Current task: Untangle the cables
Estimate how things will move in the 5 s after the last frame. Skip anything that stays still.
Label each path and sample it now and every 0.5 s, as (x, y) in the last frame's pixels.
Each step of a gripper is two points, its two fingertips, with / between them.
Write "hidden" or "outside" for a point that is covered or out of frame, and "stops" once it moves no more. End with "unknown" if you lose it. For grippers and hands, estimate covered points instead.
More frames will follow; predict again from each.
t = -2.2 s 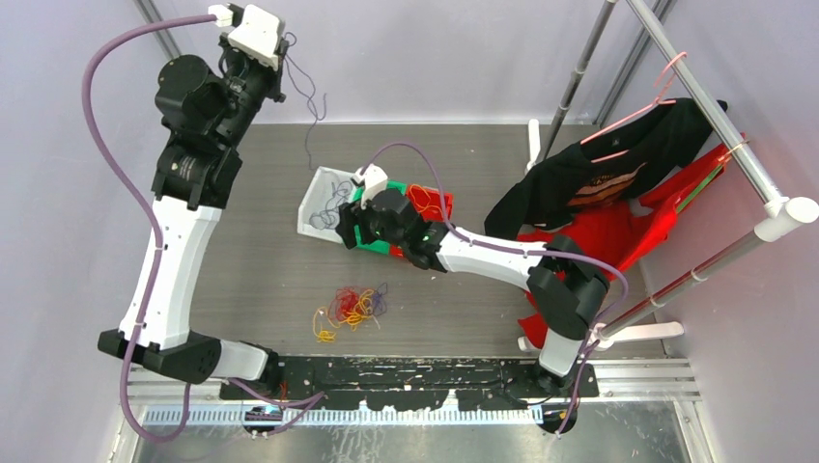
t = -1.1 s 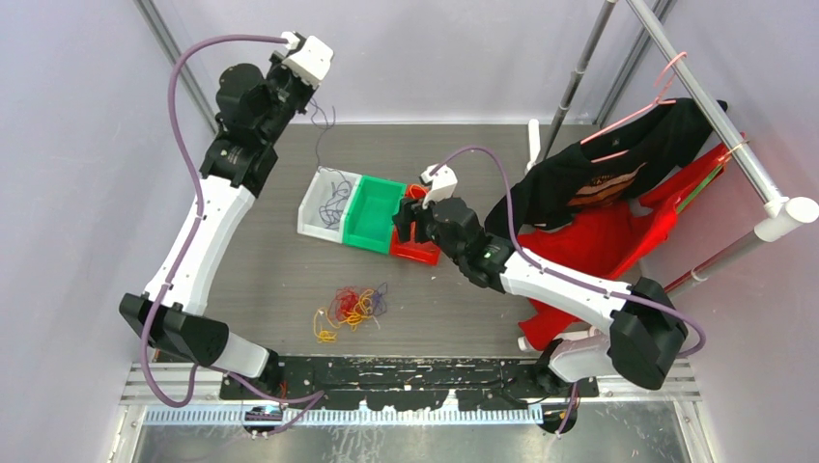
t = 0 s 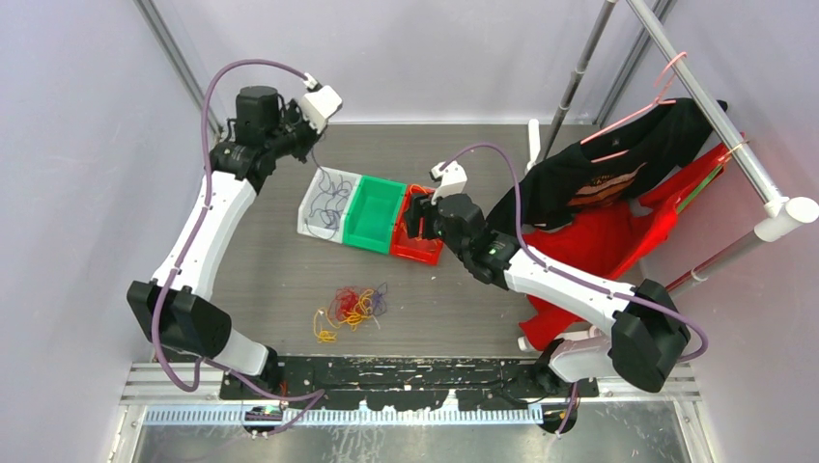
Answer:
knotted yellow cable: (340, 318) (340, 318) (340, 318) (340, 318) (340, 318) (340, 318) (340, 318) (340, 318) (340, 318) (337, 316) (325, 311)
purple cable: (367, 302) (367, 302) (367, 302) (367, 302) (367, 302) (367, 302) (367, 302) (367, 302) (366, 302) (360, 301) (348, 297)
thin yellow cable: (358, 308) (358, 308) (358, 308) (358, 308) (358, 308) (358, 308) (358, 308) (358, 308) (358, 308) (354, 306) (341, 300)
robot's left gripper: (319, 133)/(320, 134) (327, 151)/(327, 152) (329, 124)/(330, 125) (332, 186)/(333, 187) (327, 169)/(342, 189) (312, 193)/(322, 213) (317, 202)/(320, 206) (315, 191)/(330, 218) (310, 241)/(319, 270) (316, 245)/(324, 272) (329, 259)/(330, 279)
robot's right gripper: (405, 213)/(429, 208) (407, 212)/(431, 207) (411, 208)/(435, 204) (414, 212)/(437, 209) (412, 214)/(435, 210) (412, 216)/(435, 213) (412, 221)/(433, 219) (373, 277)/(393, 266) (363, 303)/(374, 293) (365, 299)/(365, 298) (343, 282)/(343, 282)

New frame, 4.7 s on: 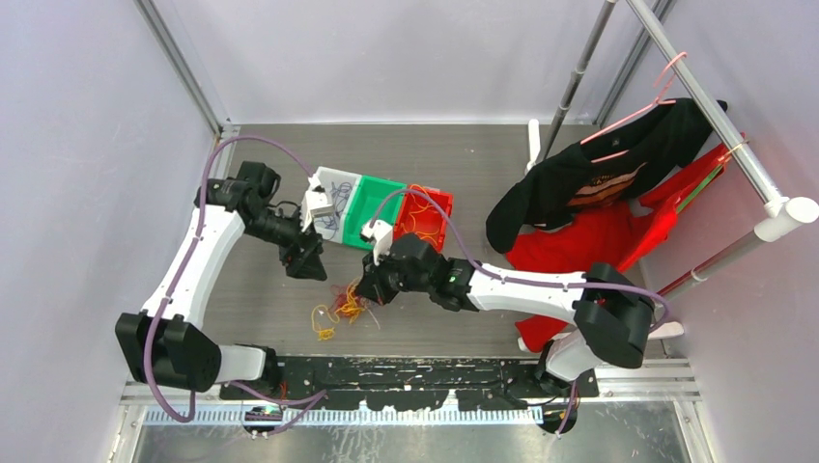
knotted yellow cable: (334, 315) (316, 307) (327, 307) (339, 308) (347, 304) (338, 281) (319, 267) (323, 271) (318, 269) stops
purple cable: (356, 301) (340, 293) (354, 296) (367, 299) (380, 302) (369, 296) (321, 276) (347, 298) (321, 299) stops
thin yellow cable: (351, 303) (333, 297) (346, 299) (359, 302) (370, 304) (361, 294) (331, 271) (352, 285) (322, 278) stops
red cable: (346, 302) (333, 294) (344, 296) (356, 298) (367, 299) (365, 289) (339, 269) (361, 285) (329, 275) stops
robot's left gripper: (323, 253)/(327, 276) (332, 262)/(332, 279) (326, 280)/(327, 305) (324, 281)/(329, 304) (333, 287)/(337, 297) (329, 252)/(329, 253) (322, 243)/(323, 244) (324, 245)/(325, 246) (326, 239)/(326, 241) stops
robot's right gripper: (356, 291)/(356, 291) (336, 276)/(336, 276) (342, 264)/(342, 264) (370, 286)/(370, 286) (385, 291)/(387, 290) (388, 286)/(402, 277) (339, 261)/(357, 240) (324, 265)/(338, 249) (316, 265)/(329, 253) (309, 269)/(325, 253) (309, 267)/(324, 251)

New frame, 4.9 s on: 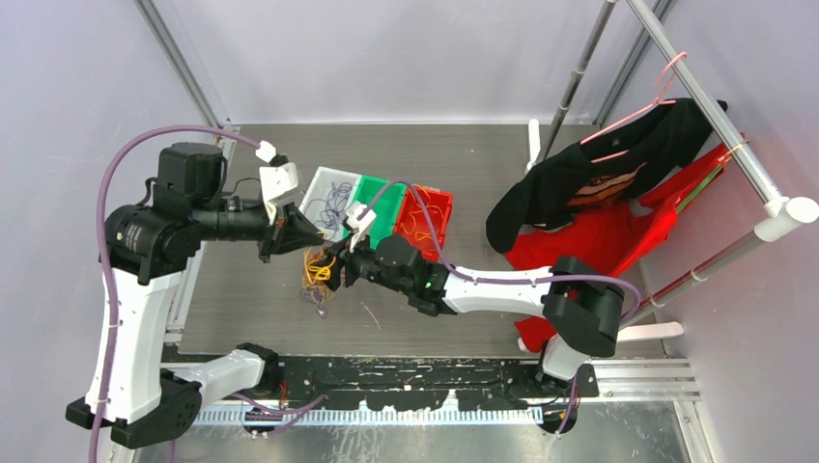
knotted yellow cable: (317, 267) (310, 233) (297, 181) (257, 55) (250, 172) (322, 194) (340, 202) (358, 212) (377, 209) (395, 207) (413, 212)
purple cable: (317, 294) (337, 295) (350, 296) (334, 298) stops
thin yellow cable: (319, 278) (337, 286) (350, 294) (342, 303) stops
red cable: (322, 278) (343, 283) (358, 289) (350, 298) stops
robot's left gripper: (325, 236)/(325, 238) (310, 200)/(311, 202) (273, 113)/(275, 115) outside (202, 36)/(205, 38) (312, 138)/(313, 140) (329, 157)/(330, 158) (344, 189)/(345, 190) (364, 188)/(364, 189) (390, 171)/(390, 172) (411, 172)/(412, 172)
robot's right gripper: (308, 267)/(323, 251) (345, 293)/(360, 279) (353, 296)/(369, 283) (359, 302)/(375, 289) (356, 288)/(375, 272) (334, 251)/(355, 232) (340, 230)/(362, 214) (387, 199)/(391, 197) (405, 184)/(411, 182) (410, 192)/(432, 189) (435, 187)/(465, 187)

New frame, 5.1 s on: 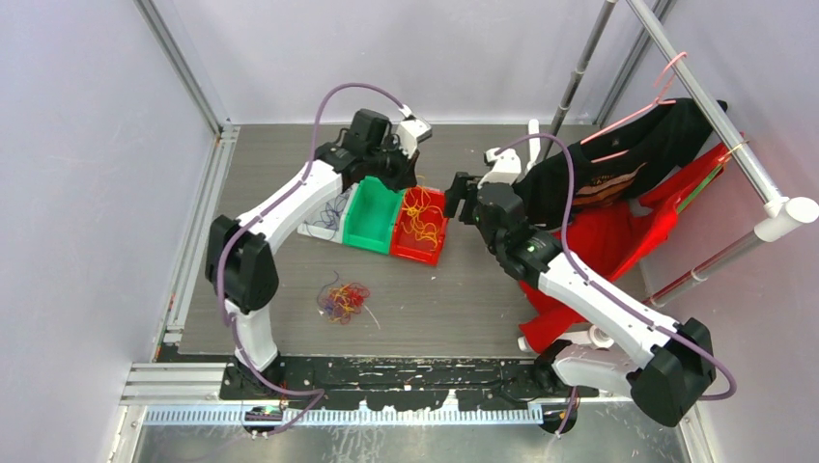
purple cable: (334, 299) (334, 299) (334, 299) (334, 299) (333, 300) (338, 302) (344, 303) (348, 304) (352, 303) (354, 296) (353, 284)
thin yellow cable: (340, 304) (340, 304) (340, 304) (340, 304) (340, 305) (345, 305) (352, 303) (353, 302) (356, 302) (360, 297) (364, 287)
red cable: (349, 299) (349, 299) (349, 299) (349, 299) (348, 300) (350, 299) (353, 298) (355, 298) (358, 297) (363, 293) (370, 288)
robot's left gripper: (416, 182)/(417, 183) (423, 193)/(424, 194) (411, 194)/(429, 214) (373, 169)/(394, 190) (297, 237)/(313, 252) (312, 277)/(319, 294) (332, 293)/(334, 301) (335, 292)/(338, 308) (336, 298)/(337, 319) (341, 298)/(341, 299) (319, 282)/(319, 283)
robot's right gripper: (448, 192)/(478, 194) (454, 199)/(485, 202) (446, 208)/(474, 208) (431, 223)/(456, 221) (350, 293)/(367, 280) (350, 298)/(355, 294) (365, 296)/(365, 296) (366, 296)/(368, 296) (367, 290)/(369, 289) (375, 292)/(376, 292) (387, 287)/(388, 287)

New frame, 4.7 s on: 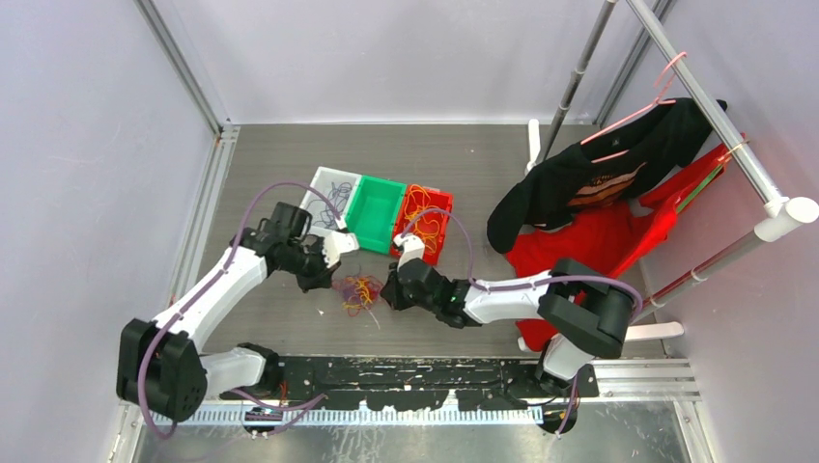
purple cable: (353, 290) (352, 278) (336, 257) (300, 206) (255, 162) (270, 165) (324, 224) (322, 231) (315, 220) (309, 210) (279, 162)
thin yellow cable: (362, 293) (366, 281) (369, 273) (343, 252) (284, 218) (290, 233) (350, 294) (320, 283) hidden hidden (357, 289)
red cable: (366, 290) (374, 285) (381, 279) (384, 283) (395, 289) (404, 291) (407, 295) (407, 295) hidden hidden hidden
robot's left gripper: (330, 284)/(331, 285) (307, 268)/(308, 269) (274, 226)/(275, 227) (246, 163)/(247, 164) (183, 94)/(186, 95) (232, 125)/(234, 126) (290, 191)/(291, 193) (296, 202)/(297, 204) (292, 187)/(293, 189) (275, 162)/(276, 164) (215, 86)/(217, 87)
robot's right gripper: (383, 291)/(384, 291) (394, 284)/(394, 284) (407, 288)/(408, 288) (415, 295)/(416, 294) (436, 314)/(437, 314) (380, 283)/(409, 267) (340, 262)/(366, 232) (318, 265)/(339, 239) (315, 279)/(336, 256) (341, 283)/(357, 270) (357, 293)/(373, 283)

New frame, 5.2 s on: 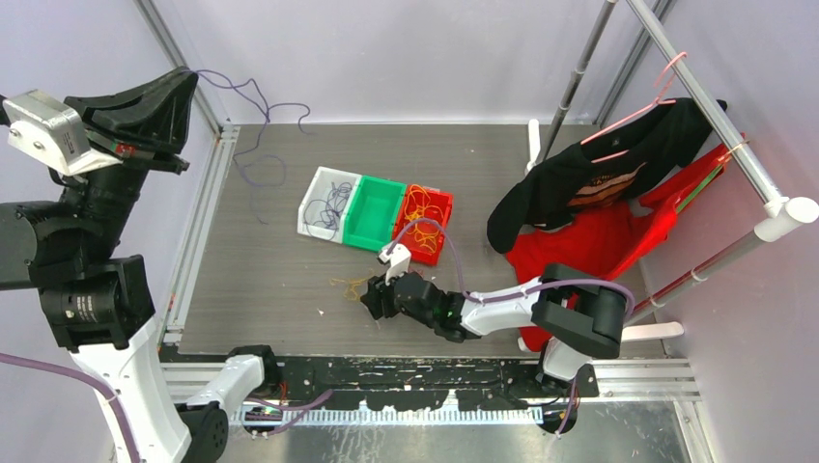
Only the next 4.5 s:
purple cable: (260, 130) (293, 138) (300, 131) (306, 132) (310, 127) (311, 121) (320, 139) (332, 178) (330, 199) (328, 207)
robot's left gripper: (191, 62)/(194, 63) (230, 73)/(232, 74) (261, 86)/(263, 87) (273, 93)/(274, 94) (276, 84)/(277, 85) (268, 72)/(269, 73) (286, 96)/(288, 97) (309, 139)/(310, 139) (322, 173)/(322, 174) (320, 190)/(321, 191)
robot's right gripper: (362, 297)/(377, 287) (357, 285)/(374, 274) (371, 279)/(390, 268) (384, 294)/(401, 283) (391, 297)/(408, 287) stops

